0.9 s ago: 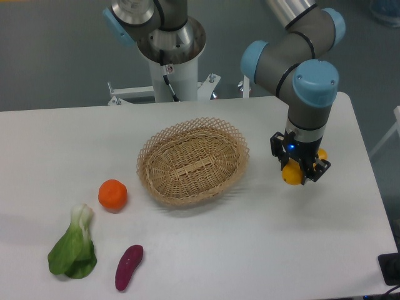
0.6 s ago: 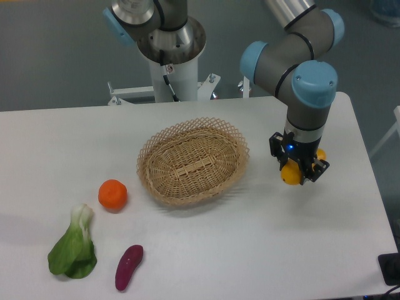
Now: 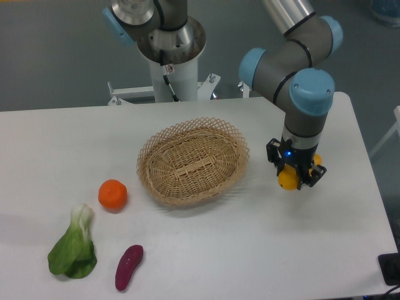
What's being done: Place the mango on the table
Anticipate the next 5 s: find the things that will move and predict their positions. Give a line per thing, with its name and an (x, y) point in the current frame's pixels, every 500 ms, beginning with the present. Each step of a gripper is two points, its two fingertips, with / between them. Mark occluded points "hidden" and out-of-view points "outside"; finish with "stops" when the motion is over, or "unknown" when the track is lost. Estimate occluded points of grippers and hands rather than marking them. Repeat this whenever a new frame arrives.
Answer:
yellow mango: (299, 171) (286, 192) (271, 217) (260, 226) (250, 235) (239, 244) stops
gripper: (296, 185)/(286, 178) (284, 205)/(273, 199) (272, 231)/(260, 225) (258, 264)/(246, 256) (243, 258)/(231, 250) (244, 256)/(220, 240) (249, 257)/(219, 238) (278, 237)/(246, 219) (306, 207)/(272, 189) (314, 190)/(283, 169) (324, 176)/(294, 154)

